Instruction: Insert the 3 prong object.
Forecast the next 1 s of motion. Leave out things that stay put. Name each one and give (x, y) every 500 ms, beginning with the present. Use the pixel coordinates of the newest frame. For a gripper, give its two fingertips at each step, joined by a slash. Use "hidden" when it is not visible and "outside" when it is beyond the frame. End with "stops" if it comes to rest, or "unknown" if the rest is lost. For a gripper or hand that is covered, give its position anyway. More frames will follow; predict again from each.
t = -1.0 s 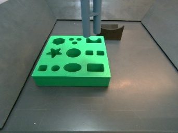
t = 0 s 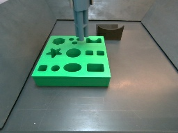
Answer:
blue three-prong peg: (81, 17) (77, 17) (74, 21)
robot gripper: (72, 8)/(91, 5) (69, 9)/(87, 5) (66, 14)/(84, 10)

